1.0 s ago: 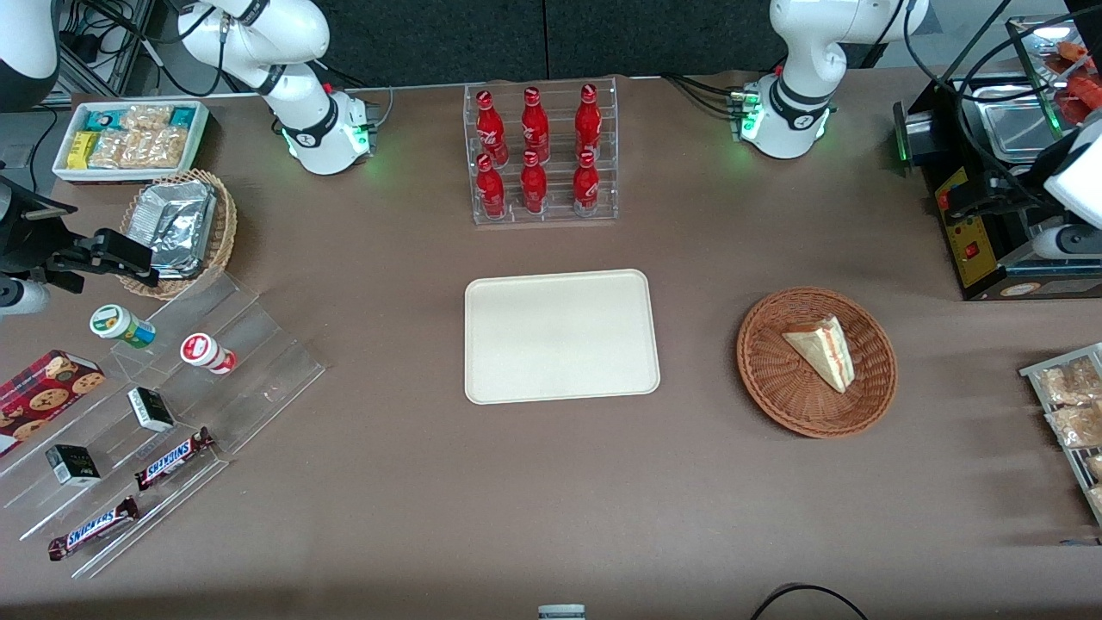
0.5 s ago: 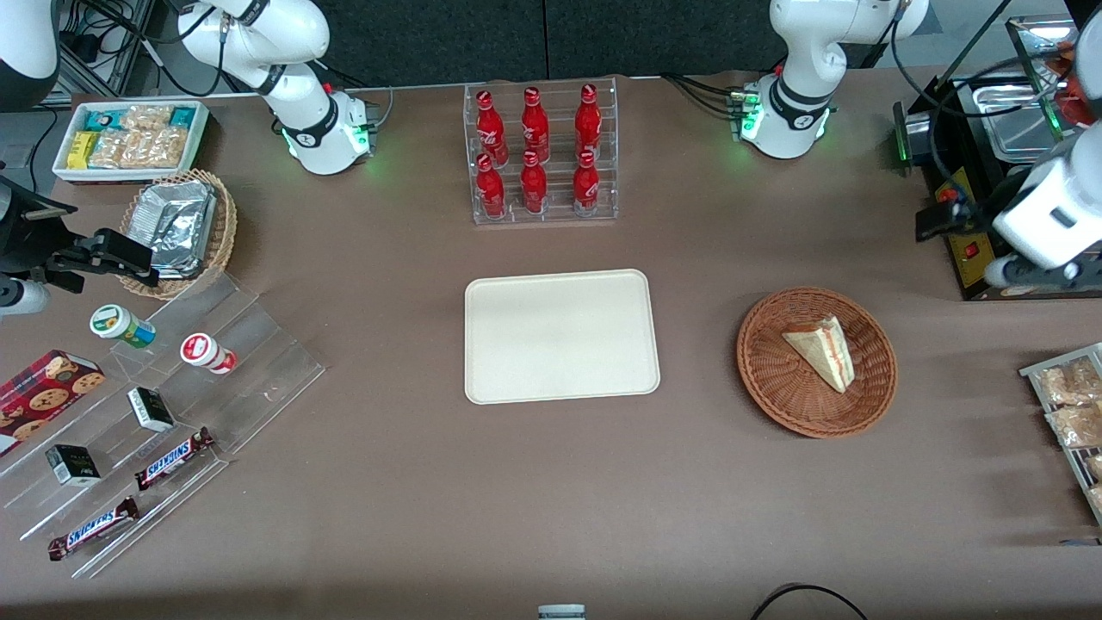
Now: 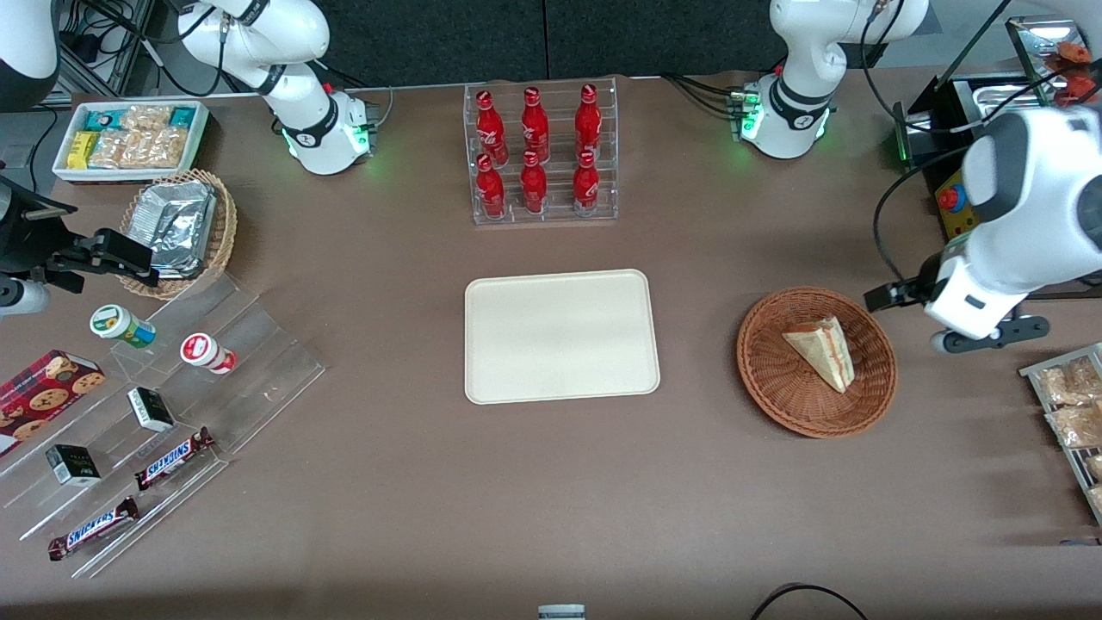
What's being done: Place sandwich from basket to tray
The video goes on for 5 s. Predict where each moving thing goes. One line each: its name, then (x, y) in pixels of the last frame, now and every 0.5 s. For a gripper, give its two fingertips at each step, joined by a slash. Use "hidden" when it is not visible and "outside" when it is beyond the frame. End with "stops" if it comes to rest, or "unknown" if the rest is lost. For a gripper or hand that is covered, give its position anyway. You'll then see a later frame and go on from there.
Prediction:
triangular sandwich: (823, 351) (823, 351) (827, 350) (832, 348) (836, 346) (780, 331) (653, 331) (575, 346) (568, 342) stops
gripper: (871, 308)/(927, 295) (825, 339)/(862, 310) (812, 344)/(846, 316) (807, 346)/(836, 322) (827, 333)/(839, 323) (780, 305)/(788, 301) (639, 298)/(648, 297) (572, 322)/(580, 321) (565, 323)/(572, 322) (555, 320)/(575, 318) (560, 322)/(610, 313)

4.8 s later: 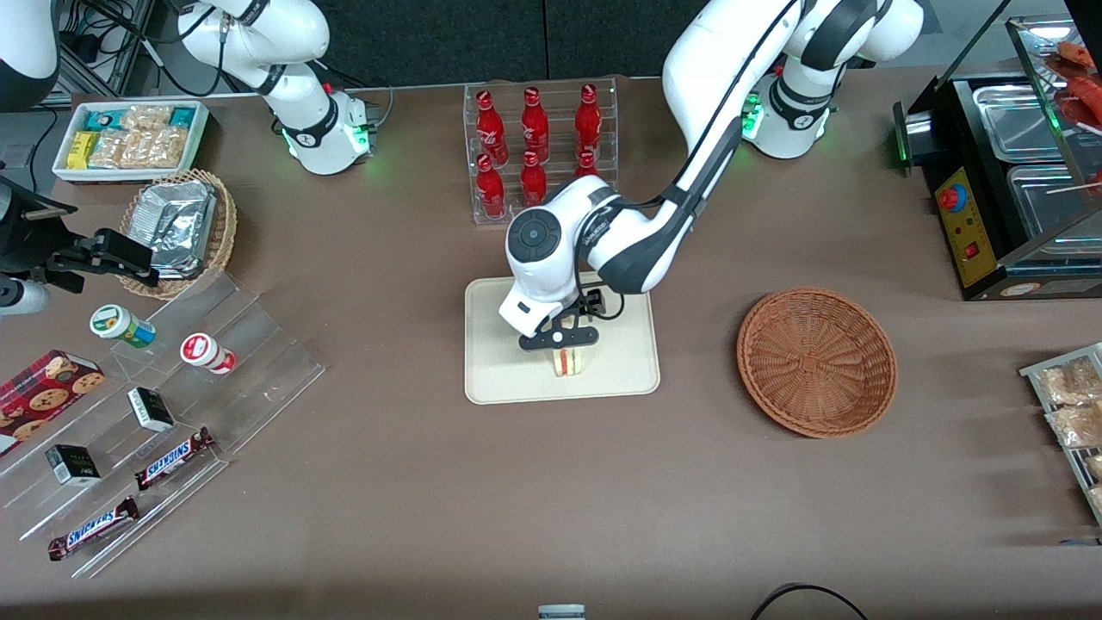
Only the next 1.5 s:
gripper: (543, 323)/(587, 318) (628, 301)/(684, 282) (754, 275)/(818, 258) (882, 253)/(951, 246)

